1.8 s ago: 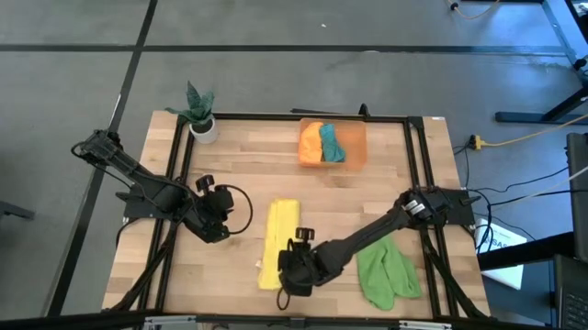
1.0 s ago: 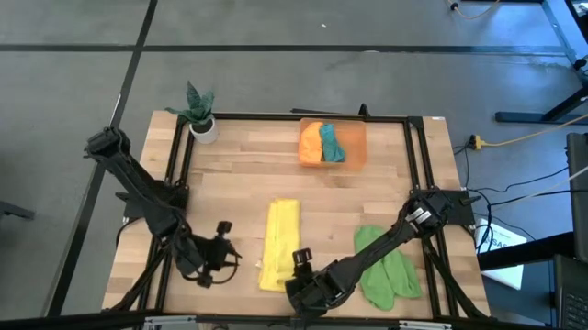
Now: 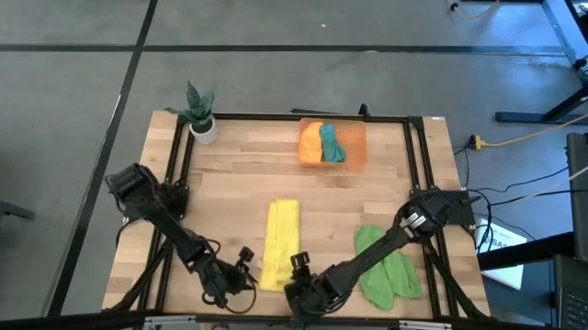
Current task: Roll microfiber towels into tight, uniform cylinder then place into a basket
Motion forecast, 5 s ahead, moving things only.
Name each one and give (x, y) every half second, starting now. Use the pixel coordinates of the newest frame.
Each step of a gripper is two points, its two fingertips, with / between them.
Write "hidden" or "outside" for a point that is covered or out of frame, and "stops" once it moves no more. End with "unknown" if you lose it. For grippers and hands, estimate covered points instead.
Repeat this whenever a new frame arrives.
yellow microfiber towel: (280, 245) (280, 245) (281, 245) (281, 245) (281, 244) (282, 241) (283, 236) (283, 230) (285, 217) (284, 206) (280, 199)
robot's left gripper: (257, 283)/(254, 288) (261, 280)/(258, 284) (262, 280)/(258, 285) (261, 281)/(260, 282) (261, 281)/(261, 281) (264, 276)/(264, 276) (265, 268)/(265, 268) (265, 259)/(265, 259) (265, 245)/(265, 245) (267, 236)/(267, 236) (261, 231)/(261, 231)
robot's right gripper: (295, 287)/(293, 278) (294, 288)/(292, 279) (293, 292)/(290, 284) (293, 290)/(292, 286) (292, 289)/(292, 288) (289, 285)/(289, 285) (289, 274)/(289, 274) (290, 261)/(290, 261) (294, 241)/(294, 240) (297, 233)/(297, 232) (294, 219)/(295, 218)

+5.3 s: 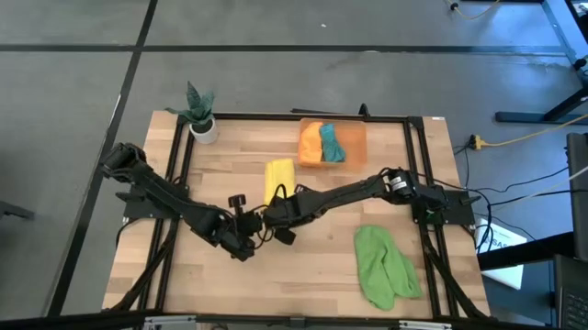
yellow microfiber towel: (278, 194) (276, 186) (274, 181) (271, 176) (271, 176) (271, 169) (269, 171) (267, 202) (268, 234) (270, 248) (271, 249)
robot's left gripper: (257, 223)/(257, 223) (250, 214)/(250, 215) (245, 207)/(245, 208) (233, 214)/(233, 214) (215, 218)/(215, 218) (212, 224)/(212, 224) (211, 225)/(211, 225) (223, 230)/(223, 231) (242, 243)/(242, 243) (257, 232)/(257, 232) (258, 235)/(258, 235)
robot's right gripper: (290, 212)/(290, 212) (287, 200)/(287, 199) (284, 195)/(284, 195) (281, 194)/(281, 194) (281, 193)/(281, 193) (282, 181)/(283, 181) (283, 187)/(284, 187) (283, 224)/(284, 224) (290, 254)/(290, 253) (294, 266)/(294, 265) (293, 268)/(293, 265)

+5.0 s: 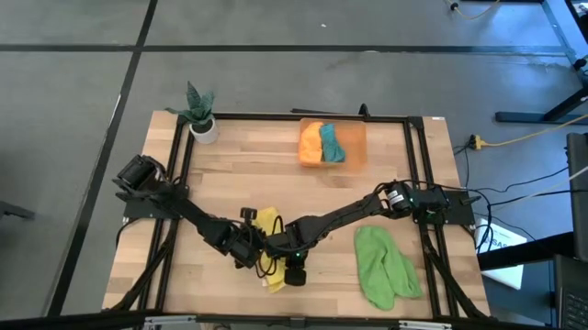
yellow microfiber towel: (271, 249) (272, 249) (279, 259) (282, 263) (283, 264) (283, 264) (282, 264) (282, 264) (281, 257) (282, 251) (282, 248)
robot's left gripper: (258, 235)/(258, 235) (258, 235)/(258, 236) (257, 237)/(257, 238) (260, 243)/(260, 244) (253, 254)/(253, 255) (243, 261)/(242, 262) (241, 254)/(241, 254) (236, 259)/(236, 259) (225, 268)/(225, 268) stops
robot's right gripper: (293, 268)/(293, 265) (287, 265)/(288, 258) (297, 264)/(298, 255) (302, 259)/(303, 250) (294, 252)/(295, 244) (290, 233)/(293, 225) (288, 262)/(288, 253) (277, 271)/(276, 262) (277, 263)/(277, 255) (279, 252)/(280, 246) (279, 248)/(279, 248)

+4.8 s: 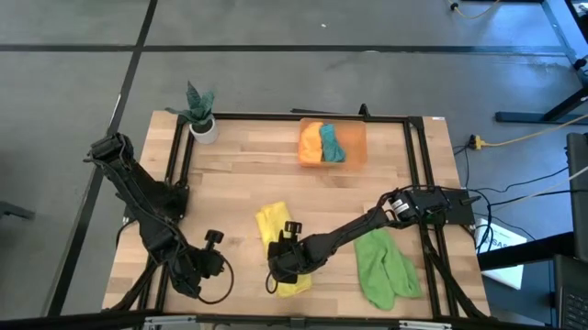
yellow microfiber towel: (284, 248) (280, 247) (280, 245) (283, 245) (286, 243) (282, 245) (279, 245) (275, 244) (272, 240) stops
robot's right gripper: (279, 250)/(280, 248) (276, 246)/(276, 246) (290, 235)/(290, 235) (302, 233)/(302, 233) (304, 231)/(304, 231) (280, 243)/(281, 242) (273, 244)/(274, 243) (267, 247)/(268, 247) (267, 238)/(268, 237) (270, 240)/(271, 240) (269, 248)/(272, 241)

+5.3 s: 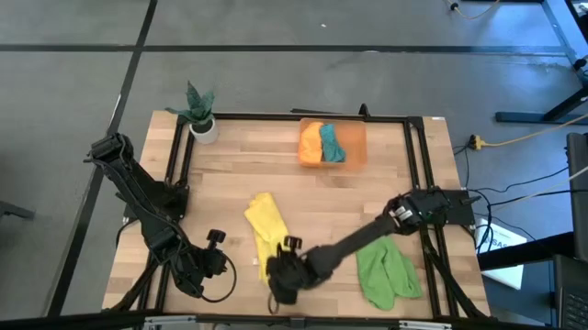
yellow microfiber towel: (271, 237) (271, 237) (271, 237) (268, 237) (266, 237) (266, 237) (265, 237) (264, 237) (262, 238) (258, 241) (256, 242)
robot's left gripper: (226, 270)/(225, 270) (226, 270)/(225, 270) (226, 270)/(225, 270) (226, 270)/(225, 270) (236, 266)/(236, 266) (249, 267)/(249, 267) (253, 267)/(252, 268) (254, 268)/(254, 269) (251, 271)/(251, 271) (238, 276)/(237, 276) (236, 261)/(236, 262)
robot's right gripper: (276, 272)/(277, 263) (289, 284)/(288, 276) (289, 281)/(288, 275) (280, 278)/(280, 278) (271, 273)/(271, 272) (270, 273)/(270, 273) (262, 273)/(262, 273) (254, 274)/(254, 274) (251, 274)/(251, 273) (249, 276)/(249, 275) (244, 277)/(244, 277)

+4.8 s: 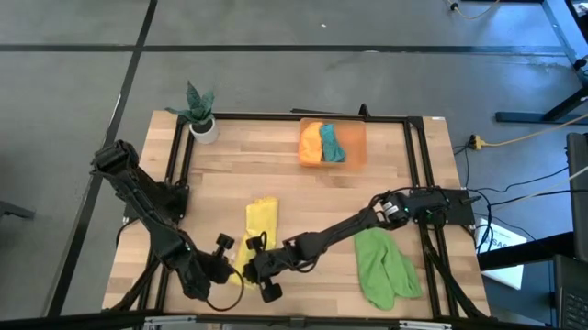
robot's left gripper: (234, 271)/(234, 272) (237, 255)/(237, 255) (227, 261)/(227, 262) (221, 266)/(221, 266) (227, 269)/(227, 269) stops
robot's right gripper: (244, 278)/(244, 278) (241, 278)/(240, 278) (236, 276)/(236, 276) (237, 276)/(237, 276) (230, 266)/(230, 266) (228, 268)/(228, 268) (230, 271)/(229, 269) (232, 279)/(231, 277) (232, 282)/(228, 273) (246, 290)/(240, 281) (252, 289)/(245, 281)

